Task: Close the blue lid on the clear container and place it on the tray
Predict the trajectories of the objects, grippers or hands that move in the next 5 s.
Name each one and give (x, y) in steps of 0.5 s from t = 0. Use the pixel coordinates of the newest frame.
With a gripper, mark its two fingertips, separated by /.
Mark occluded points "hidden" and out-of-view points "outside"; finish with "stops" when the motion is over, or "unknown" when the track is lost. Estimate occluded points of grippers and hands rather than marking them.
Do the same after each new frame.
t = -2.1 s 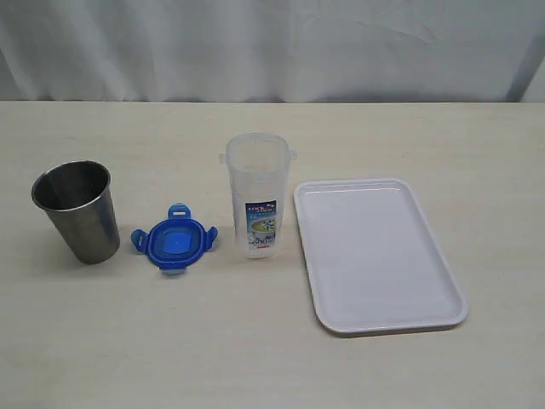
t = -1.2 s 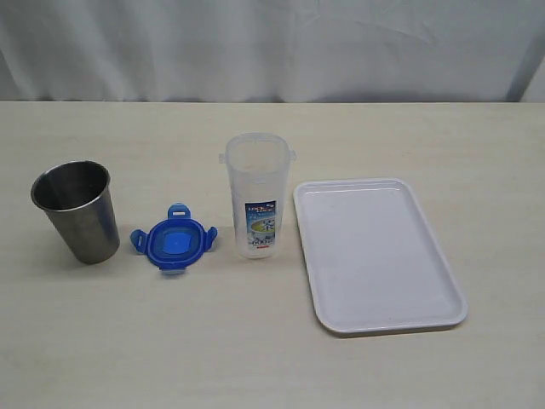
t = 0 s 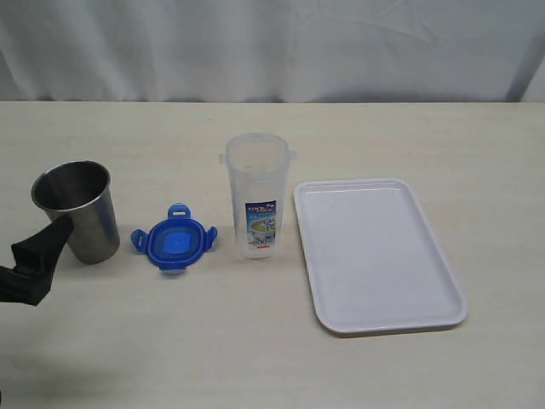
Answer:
stainless steel cup: (77, 211) (77, 211) (77, 211) (77, 211) (77, 211) (77, 211) (77, 211) (77, 211) (75, 210) (74, 208) (94, 188)
robot's left gripper: outside/(67, 218) outside/(78, 243) (9, 210)/(87, 236) (42, 210)/(110, 236) (49, 203)/(115, 227) (49, 201)/(115, 225) (58, 199)/(122, 220) (58, 196)/(122, 217) (69, 200)/(118, 214) (68, 201)/(118, 212) (82, 183)/(129, 193)

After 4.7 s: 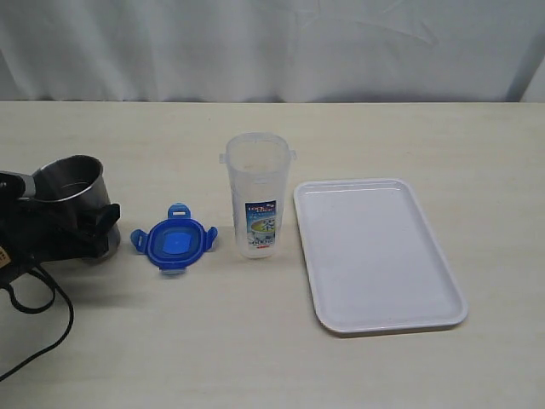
stainless steel cup: (74, 207) (108, 176) (142, 145) (168, 124) (191, 109) (200, 102) (201, 98) (208, 95) (213, 94) (216, 93) (219, 93)
robot's left gripper: (68, 199)/(117, 210) (89, 174)/(135, 186) (133, 137)/(177, 156) (175, 103)/(220, 127) (186, 90)/(229, 117) (188, 91)/(232, 117) (194, 87)/(238, 112) (205, 81)/(246, 113) (208, 76)/(245, 119) (211, 71)/(242, 123) (217, 63)/(242, 121)

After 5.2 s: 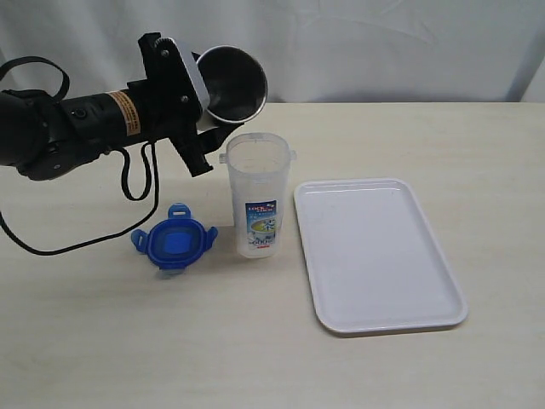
stainless steel cup: (220, 94) (221, 95) (221, 96) (221, 97) (220, 98) (220, 99) (220, 100) (206, 90) (164, 76) (111, 67) (100, 80)
robot's left gripper: (218, 62)/(241, 121) (220, 61)/(239, 122) (221, 61)/(238, 122) (221, 60)/(238, 122) (219, 62)/(236, 124) (220, 63)/(235, 125) (221, 63)/(234, 125) (203, 63)/(236, 113) (129, 68)/(179, 83) (69, 63)/(117, 67) (94, 94)/(136, 99)

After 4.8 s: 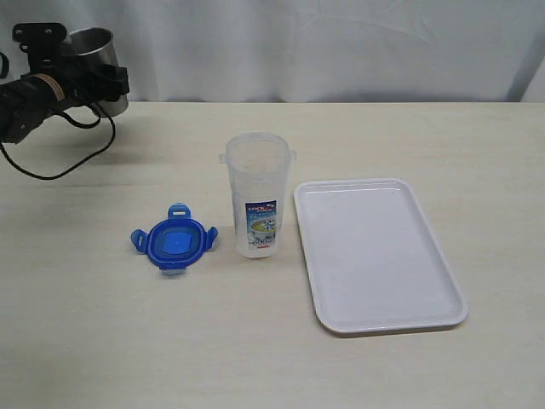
stainless steel cup: (96, 72) (106, 92) (112, 105) stops
robot's left gripper: (85, 69)/(129, 71) (102, 99)/(142, 105) (103, 98)/(143, 106) (105, 100)/(144, 109) (110, 109)/(157, 122) (109, 111)/(159, 124) (93, 119)/(145, 130) (88, 127)/(141, 138) (63, 143)/(124, 149) (42, 181)/(107, 168) (83, 183)/(134, 164)

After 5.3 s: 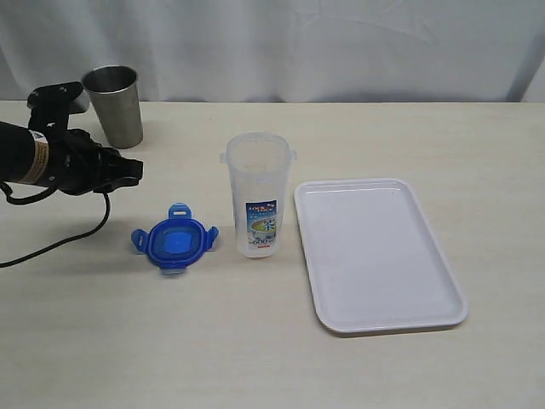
blue lid with four tabs: (175, 239) (175, 239) (175, 239) (175, 239) (176, 239) (179, 239) (181, 239) (181, 240) (178, 244) (162, 229) (124, 147)
robot's left gripper: (122, 180)/(140, 180) (108, 154)/(127, 155) outside/(15, 138) (113, 220)/(141, 220) (133, 235)/(160, 237) (122, 235)/(150, 235) (130, 241)/(158, 241) (129, 245)/(156, 243) (139, 242)/(149, 241) (136, 224)/(140, 224) (106, 120)/(111, 121)

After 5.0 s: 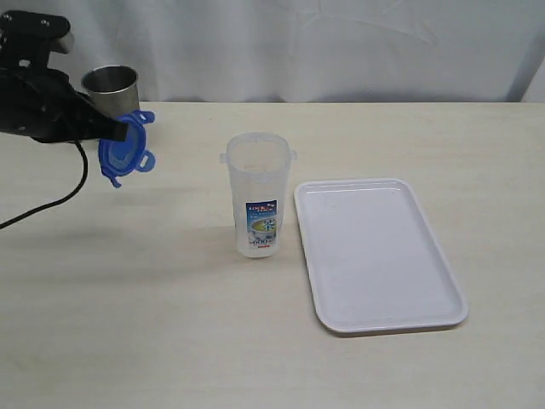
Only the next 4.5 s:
blue lid with four tabs: (124, 147) (135, 76) (189, 70) (243, 64) hidden hidden hidden hidden hidden hidden
robot's left gripper: (106, 120)/(111, 121) (116, 51)/(121, 54) (207, 3)/(210, 9) (234, 11)/(236, 18) (233, 31)/(235, 37) (227, 71)/(229, 76) (245, 80)/(246, 86) (253, 86)/(254, 92) (256, 77)/(257, 83) (260, 75)/(262, 81)

